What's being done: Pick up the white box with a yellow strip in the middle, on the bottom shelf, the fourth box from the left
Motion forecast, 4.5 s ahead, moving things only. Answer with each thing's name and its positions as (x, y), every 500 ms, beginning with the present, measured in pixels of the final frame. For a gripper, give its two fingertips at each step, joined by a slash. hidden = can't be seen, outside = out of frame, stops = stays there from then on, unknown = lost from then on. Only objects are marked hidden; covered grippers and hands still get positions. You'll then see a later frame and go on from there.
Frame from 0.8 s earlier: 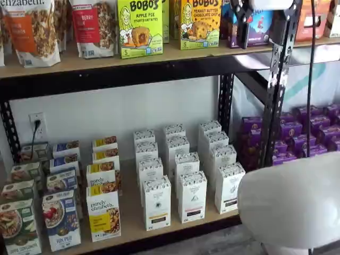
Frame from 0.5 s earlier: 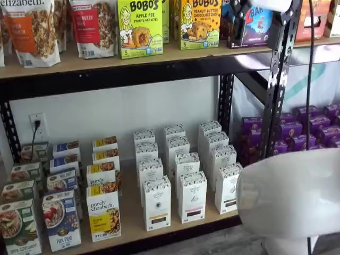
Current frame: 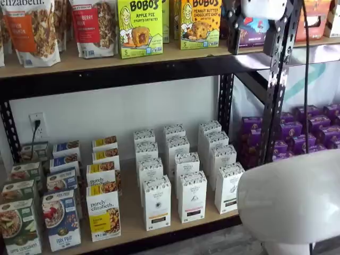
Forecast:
gripper: (234, 50)/(266, 52) (222, 72)/(253, 72) (209, 98)/(239, 95) (188, 108)/(217, 105) (175, 122)/(203, 118) (161, 138)/(187, 136) (154, 149)/(179, 145) (153, 162)/(177, 157) (154, 176)/(177, 171) (153, 190)/(175, 184)

